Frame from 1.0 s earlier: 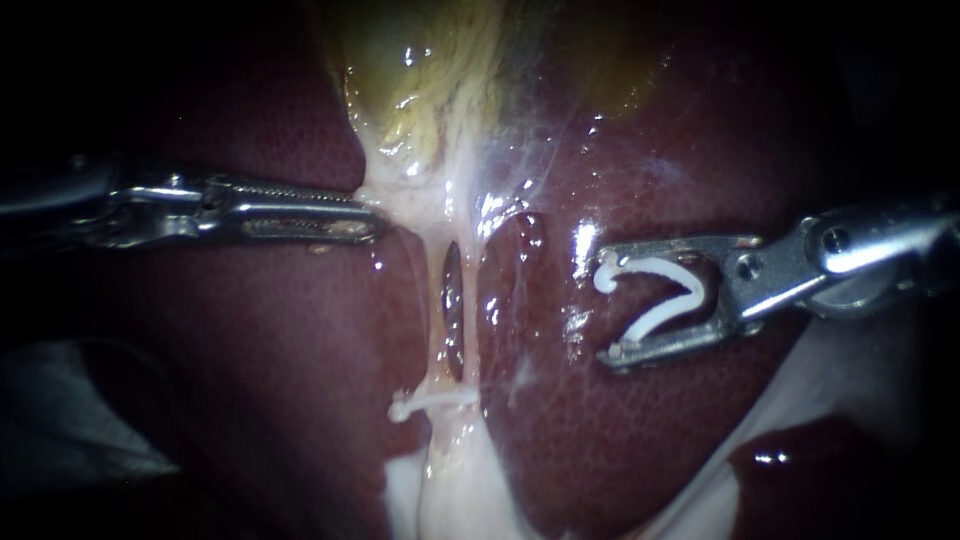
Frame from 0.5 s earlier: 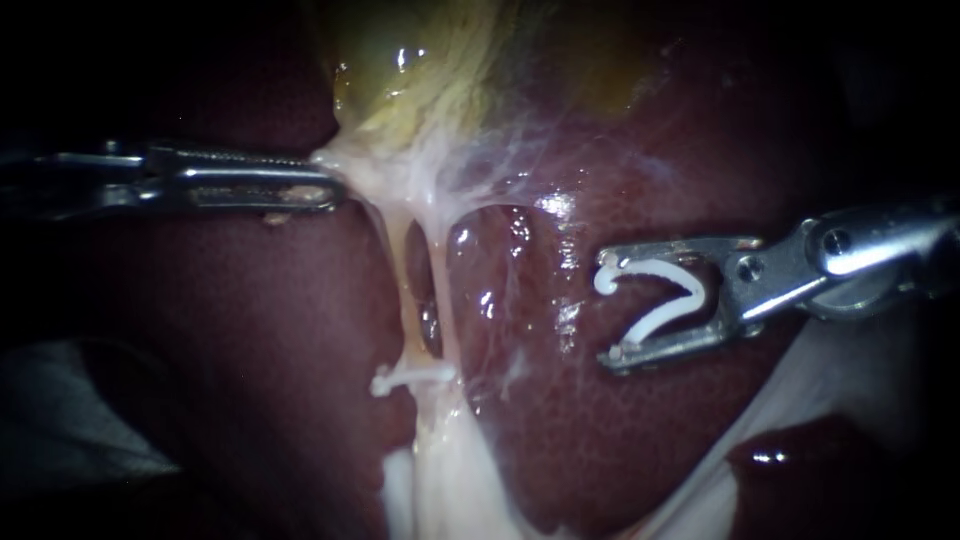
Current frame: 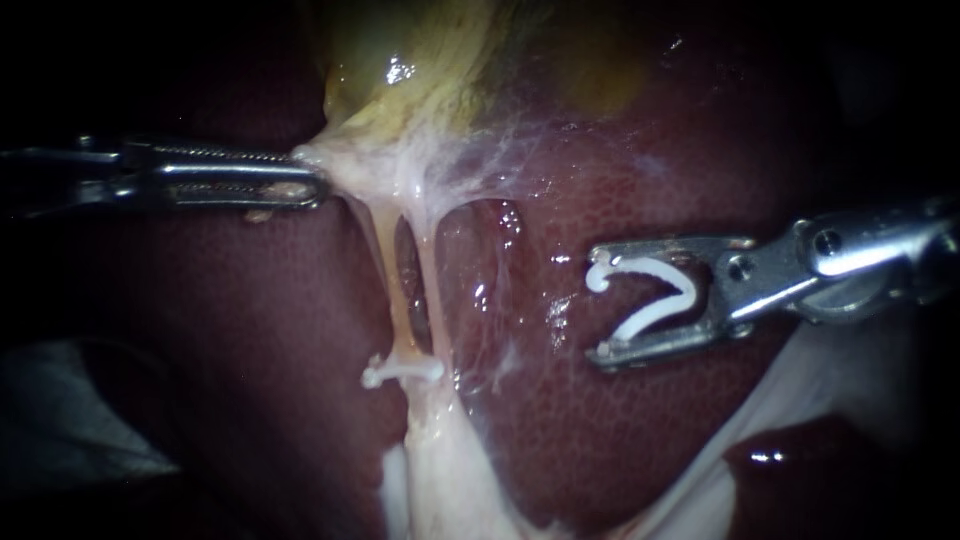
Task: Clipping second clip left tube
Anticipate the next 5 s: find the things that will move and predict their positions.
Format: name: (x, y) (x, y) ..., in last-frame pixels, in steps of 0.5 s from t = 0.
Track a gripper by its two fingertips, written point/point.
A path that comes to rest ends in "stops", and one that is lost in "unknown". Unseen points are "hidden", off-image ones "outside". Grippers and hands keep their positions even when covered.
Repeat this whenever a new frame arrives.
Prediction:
white surgical clip: (641, 301) (574, 333) (514, 337) (474, 351) (465, 339) (459, 334) (455, 343) (451, 358) (456, 341) (450, 331) (429, 344)
right gripper: (591, 253)/(591, 359) (528, 289)/(522, 390) (471, 297)/(462, 390) (432, 316)/(425, 402) (427, 307)/(419, 387) (423, 304)/(414, 381) (417, 314)/(412, 392) (410, 331)/(411, 409) (416, 313)/(416, 387) (412, 304)/(409, 375) (391, 317)/(388, 388)

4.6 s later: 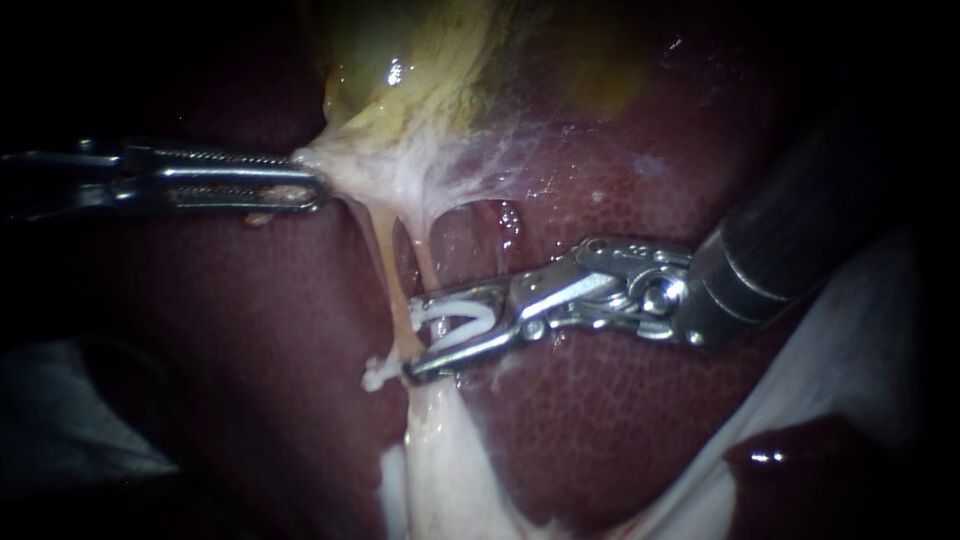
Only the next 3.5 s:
white surgical clip: (449, 330) (425, 348) (401, 366) (386, 378) (390, 388) (395, 398) stops
white surgical clip: (399, 366) (397, 371) (394, 376) (389, 387) (390, 397) (391, 407) (392, 416) (393, 423)
yellowish tube (cystic duct): (396, 299) (393, 302) (390, 305) (389, 309) (390, 314) (392, 319) stops
pink tube (cystic artery): (434, 297) (429, 300) (425, 303) (425, 306) (427, 311) (429, 315) stops
right gripper: (411, 303)/(406, 374) (385, 321)/(384, 391) (360, 339)/(362, 409) (345, 353)/(350, 424) (347, 363)/(354, 434) (348, 374)/(358, 444) (348, 385)/(358, 444) (344, 396)/(352, 429)

